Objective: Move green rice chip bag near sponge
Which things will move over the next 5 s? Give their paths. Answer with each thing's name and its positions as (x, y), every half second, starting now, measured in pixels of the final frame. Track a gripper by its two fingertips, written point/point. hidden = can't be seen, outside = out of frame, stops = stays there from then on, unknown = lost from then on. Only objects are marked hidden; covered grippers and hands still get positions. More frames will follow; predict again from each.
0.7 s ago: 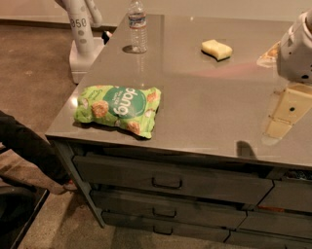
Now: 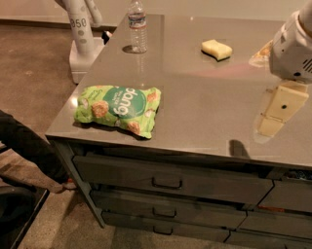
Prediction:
green rice chip bag: (118, 109) (118, 109) (118, 109) (118, 109) (118, 109) (118, 109) (117, 110) (116, 111) (118, 107) (128, 97) (148, 80)
robot gripper: (260, 141)/(250, 62) (228, 133)/(225, 62) (195, 126)/(201, 61) (168, 121)/(179, 62) (150, 121)/(162, 66) (133, 120)/(145, 70) (120, 121)/(133, 77) (110, 123)/(124, 86) (111, 118)/(121, 94) (122, 104)/(128, 94) (144, 87)/(149, 79)

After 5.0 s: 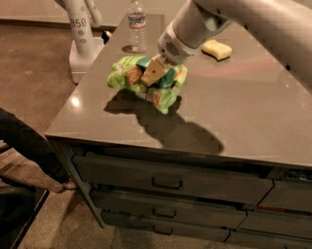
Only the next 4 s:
green rice chip bag: (148, 80) (169, 70) (175, 67) (177, 66) (186, 58) (198, 50) (214, 46) (224, 54) (234, 63)
robot gripper: (144, 87)/(149, 79) (164, 76)/(168, 69) (169, 73)/(173, 66) (169, 71)/(174, 64) (179, 62)/(183, 56) (191, 53)/(195, 48) (205, 49)/(209, 43) (213, 50)/(225, 44) (220, 51)/(242, 46)

